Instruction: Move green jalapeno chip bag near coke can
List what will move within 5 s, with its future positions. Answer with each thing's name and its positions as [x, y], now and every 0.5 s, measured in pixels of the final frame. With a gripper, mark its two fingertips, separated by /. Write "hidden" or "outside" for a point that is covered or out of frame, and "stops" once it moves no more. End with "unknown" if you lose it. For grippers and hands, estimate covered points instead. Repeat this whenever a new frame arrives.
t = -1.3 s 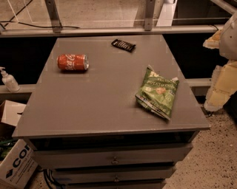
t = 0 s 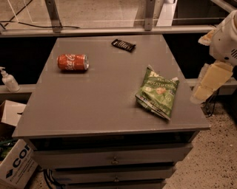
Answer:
green jalapeno chip bag: [157, 93] [157, 93] [157, 93] [157, 93] [157, 93] [155, 92] [153, 89] [146, 72] [135, 56] [123, 52] [108, 54]
robot gripper with yellow fingers: [196, 101]/[201, 41] [184, 100]/[193, 46] [173, 100]/[185, 50] [159, 102]/[173, 64] [150, 104]/[162, 73] [149, 97]/[155, 81] [148, 90]/[151, 84] [141, 72]/[144, 66] [131, 55]/[134, 50] [119, 51]/[122, 46] [104, 52]/[107, 47]

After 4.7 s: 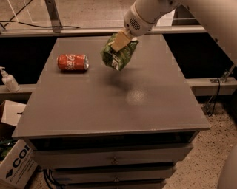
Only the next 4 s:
green jalapeno chip bag: [119, 51] [105, 55] [94, 60] [95, 64] [98, 68] [98, 67] [100, 70] [101, 72] [101, 72]
robot gripper with yellow fingers: [114, 50]/[118, 45] [100, 53]/[104, 48] [90, 59]/[93, 54] [91, 63]/[94, 57] [93, 67]/[97, 61] [94, 66]/[97, 60] [91, 70]/[101, 56] [88, 74]/[104, 52] [89, 75]/[105, 52]

